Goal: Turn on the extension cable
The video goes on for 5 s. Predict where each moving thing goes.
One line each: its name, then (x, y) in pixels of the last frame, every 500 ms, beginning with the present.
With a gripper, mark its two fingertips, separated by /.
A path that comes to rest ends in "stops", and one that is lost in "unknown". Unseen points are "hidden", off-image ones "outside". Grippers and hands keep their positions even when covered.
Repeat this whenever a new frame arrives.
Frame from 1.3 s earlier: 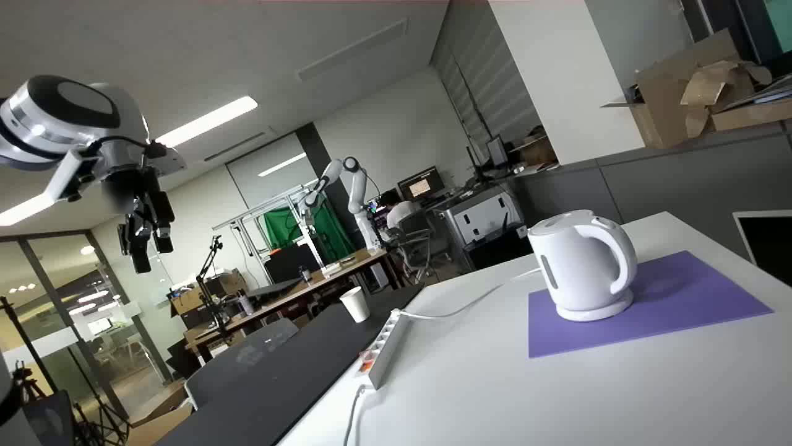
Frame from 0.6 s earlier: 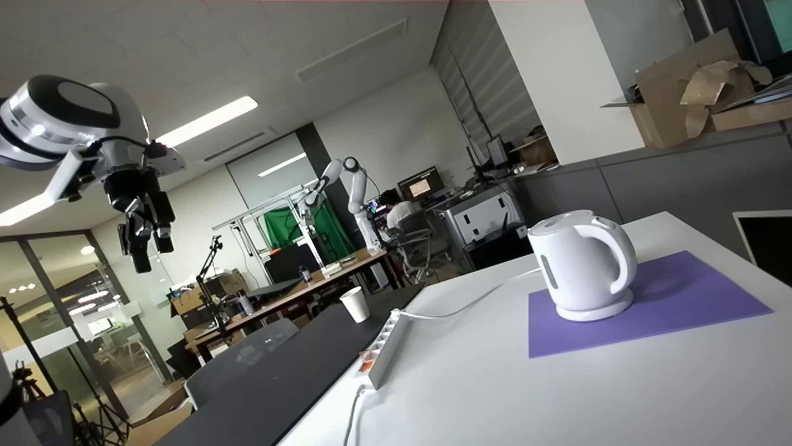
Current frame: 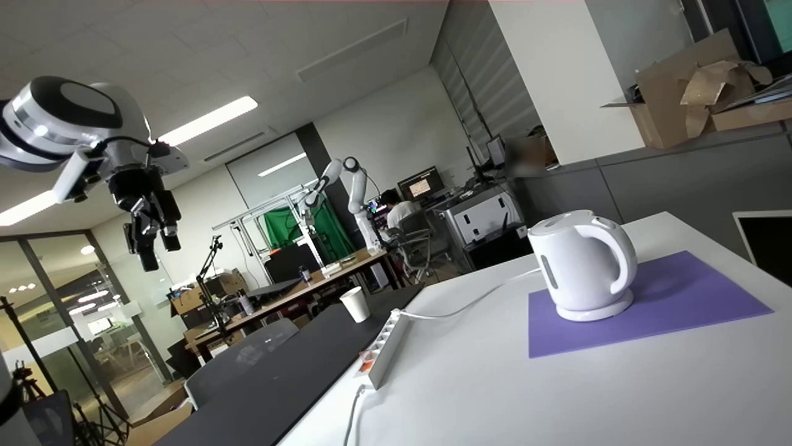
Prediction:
gripper: (175, 249)/(153, 268) (277, 239)/(257, 255) (336, 271)/(325, 277) (340, 280)/(335, 283) (340, 280)/(335, 283) (340, 281)/(335, 283) (339, 293)/(339, 293) (346, 314)/(346, 314) (346, 350)/(346, 350) (359, 355)/(359, 355) (359, 359)/(359, 359)

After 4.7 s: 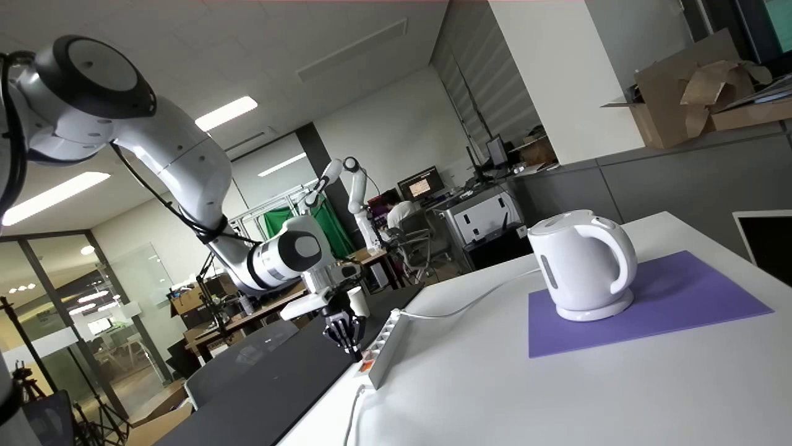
gripper: (359, 359)/(359, 359) (359, 359)/(359, 359) (359, 362)/(359, 362) (362, 364)/(362, 364) (367, 364)/(366, 364) (369, 364)/(369, 364) (375, 363)/(374, 362) (377, 362)/(377, 362) (365, 345)/(365, 345) (360, 340)/(350, 340) (373, 331)/(348, 334)

